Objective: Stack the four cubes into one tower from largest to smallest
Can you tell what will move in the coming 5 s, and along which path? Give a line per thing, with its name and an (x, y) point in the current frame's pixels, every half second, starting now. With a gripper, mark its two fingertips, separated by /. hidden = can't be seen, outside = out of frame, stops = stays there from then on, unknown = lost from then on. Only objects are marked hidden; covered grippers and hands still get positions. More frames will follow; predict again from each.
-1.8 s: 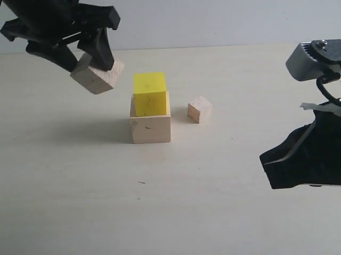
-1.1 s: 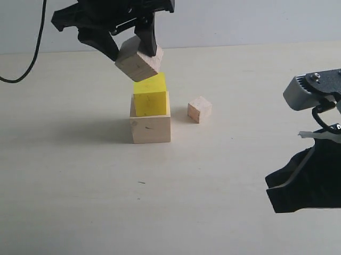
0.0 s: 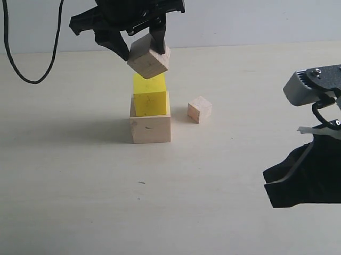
medium wooden cube: (149, 56) (146, 57) (144, 58) (143, 59) (142, 61) (140, 66) stops
robot's left gripper: (128, 57)/(163, 50) (123, 55)/(158, 49) (124, 60)/(158, 54) (123, 60)/(157, 54) (123, 61)/(157, 55) (120, 67)/(154, 62) stops
robot's right gripper: (263, 182)/(263, 182) (263, 181)/(263, 181) (262, 181)/(263, 181) (262, 181)/(263, 181) (262, 181)/(263, 181) (261, 177)/(261, 177) (261, 177)/(261, 177) (261, 177)/(261, 177) (261, 177)/(261, 177) (251, 152)/(251, 152) (209, 110)/(209, 110)

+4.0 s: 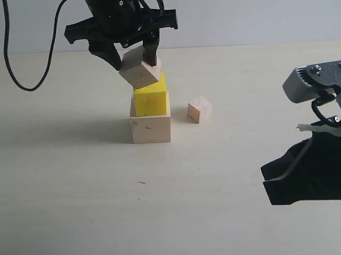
medium wooden cube: (140, 66) (141, 67) (141, 68) (142, 69) (143, 69) (145, 69) (146, 69) (148, 69) (149, 69) (144, 71) (142, 72)
robot's left gripper: (120, 67)/(154, 62) (120, 67)/(154, 62) (121, 68)/(156, 63) (121, 67)/(156, 63) (123, 66)/(157, 62) (125, 68)/(161, 63) (122, 67)/(159, 63) (127, 68)/(163, 63) (129, 68)/(165, 63) (127, 68)/(163, 63) (127, 66)/(163, 61)
robot's right gripper: (261, 177)/(261, 177) (251, 152)/(251, 152) (209, 110)/(209, 110) (203, 102)/(203, 102) (204, 106)/(204, 106) (204, 108)/(204, 108) stops

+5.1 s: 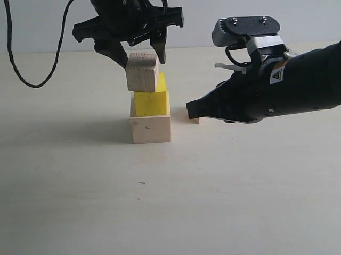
medium wooden cube: (142, 72) (144, 73) (146, 73) (150, 73) (152, 74) stops
robot's left gripper: (127, 65)/(164, 60) (125, 69)/(162, 64) (131, 72)/(168, 66) (134, 73)/(171, 66) (135, 62)/(165, 56) (130, 36)/(132, 36) (86, 71)/(87, 72) (96, 86)/(96, 86) (101, 77)/(102, 77) (112, 74)/(113, 74) (127, 86)/(128, 86)
robot's right gripper: (205, 110)/(205, 110) (205, 110)/(205, 110) (205, 110)/(205, 110) (205, 110)/(205, 110) (205, 112)/(205, 112) (226, 103)/(226, 103) (254, 47)/(254, 47) (219, 79)/(219, 80) (193, 93)/(193, 94) (189, 95)/(189, 96) (190, 97)/(190, 97)

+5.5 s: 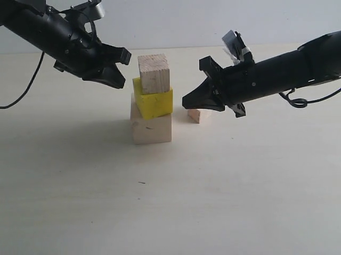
robot's left gripper: (122, 84)/(122, 84) (123, 87)/(123, 86) (112, 84)/(112, 84) (108, 86)/(109, 86) stops
robot's right gripper: (182, 103)/(182, 103) (182, 96)/(182, 96) (182, 98)/(182, 98) (173, 102)/(173, 102) (173, 103)/(173, 103) (170, 106)/(170, 106) (168, 107)/(168, 107) (167, 107)/(167, 107) (166, 107)/(166, 107) (180, 89)/(181, 89) (178, 64)/(178, 64)

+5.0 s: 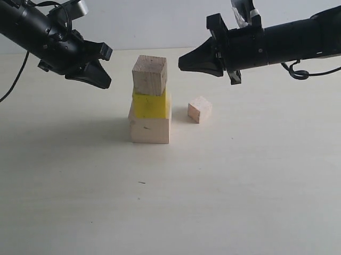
robot's right gripper: (178, 64)/(178, 64) (178, 69)/(178, 69) (169, 70)/(169, 70) (167, 72)/(167, 72) (168, 70)/(168, 70) (166, 71)/(166, 71) (183, 59)/(183, 59) (170, 65)/(170, 65) (166, 67)/(167, 67) (163, 68)/(163, 68) (206, 47)/(206, 47)

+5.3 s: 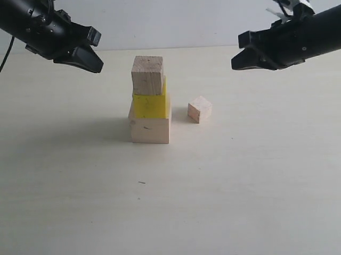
robot's left gripper: (101, 69)/(102, 69) (99, 62)/(99, 62) (98, 62)/(98, 62) (98, 62)/(98, 62) (98, 62)/(98, 62) (98, 63)/(98, 63) stops
robot's right gripper: (231, 66)/(231, 66) (221, 82)/(221, 82) (207, 101)/(226, 93) (202, 102)/(222, 95) (193, 91)/(212, 81) (194, 86)/(214, 78) (191, 94)/(211, 86) (191, 106)/(211, 97) (191, 110)/(211, 102) (189, 115)/(209, 107) (195, 115)/(210, 108)

